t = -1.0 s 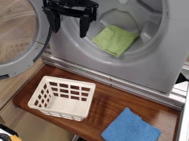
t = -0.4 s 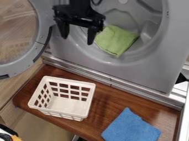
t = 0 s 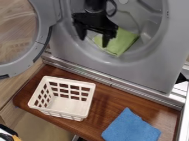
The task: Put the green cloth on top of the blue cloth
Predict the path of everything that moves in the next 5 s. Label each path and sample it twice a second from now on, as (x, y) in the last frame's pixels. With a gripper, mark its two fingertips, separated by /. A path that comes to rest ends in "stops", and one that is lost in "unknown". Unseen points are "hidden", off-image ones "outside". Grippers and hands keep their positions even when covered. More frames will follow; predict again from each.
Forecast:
green cloth: (115, 40) (115, 40) (115, 40) (114, 41) (113, 42) (111, 44) (106, 51) (115, 72) (128, 95) (142, 112) (150, 123)
black robot gripper: (82, 40)/(104, 47) (98, 35)/(117, 43) (105, 38)/(123, 45) (105, 41)/(119, 46) (107, 42)/(114, 45) (106, 42)/(110, 45) (102, 44)/(107, 46) (110, 63)/(117, 65) (125, 88)/(131, 90) (139, 107)/(145, 109) (146, 119)/(153, 121)

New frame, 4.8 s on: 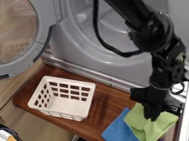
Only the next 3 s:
black robot gripper: (147, 119)/(153, 121) (144, 119)/(153, 122) (142, 120)/(153, 123) (133, 96)/(154, 102) (120, 77)/(146, 84) (102, 65)/(125, 73) (91, 59)/(113, 65)

